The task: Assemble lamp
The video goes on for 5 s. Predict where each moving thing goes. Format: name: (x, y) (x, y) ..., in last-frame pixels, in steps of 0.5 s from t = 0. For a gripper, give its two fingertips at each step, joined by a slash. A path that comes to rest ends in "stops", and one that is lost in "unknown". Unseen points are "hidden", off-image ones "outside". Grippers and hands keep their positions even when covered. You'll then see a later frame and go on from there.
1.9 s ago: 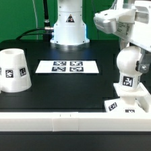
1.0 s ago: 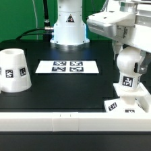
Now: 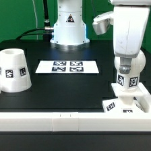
gripper: (125, 71)/(126, 62) (120, 69)/(133, 62) (116, 68)/(140, 63) (115, 65)/(143, 64) (116, 64)/(145, 66) (120, 63)/(147, 67) (126, 62)/(146, 69) (134, 62)/(148, 70) (134, 55)/outside (123, 51)/outside (123, 52)/outside

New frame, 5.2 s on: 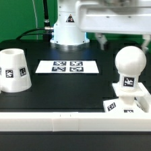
white lamp shade: (14, 71) (14, 71) (14, 71) (14, 71) (14, 71) (14, 71) (15, 71) (16, 71) (17, 71) (34, 67) (54, 33)
gripper: (112, 50)/(142, 53) (68, 49)/(96, 49) (54, 48)/(82, 46) (31, 45)/(58, 43) (22, 46)/(49, 42) (12, 50)/(37, 47) (13, 57)/(37, 55) (22, 57)/(29, 57) (25, 57)/(26, 57) (43, 52)/(44, 52) (64, 13)/(66, 13)

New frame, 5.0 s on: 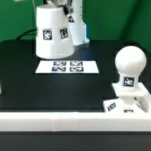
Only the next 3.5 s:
white lamp bulb: (130, 68) (130, 68) (130, 68) (130, 68) (128, 68) (124, 68) hidden hidden
white lamp base: (126, 102) (126, 102) (126, 102) (126, 102) (124, 102) (120, 101) (117, 101) (117, 101)
white lamp shade: (54, 33) (61, 29) (101, 20) (128, 24) (126, 47) (122, 59) (120, 69) (120, 71)
gripper: (64, 13)/(66, 13) (63, 13)/(65, 12) outside (149, 2)/outside (143, 27)/(146, 27) (139, 40)/(141, 40) (131, 44)/(141, 44) (109, 36)/(143, 34)

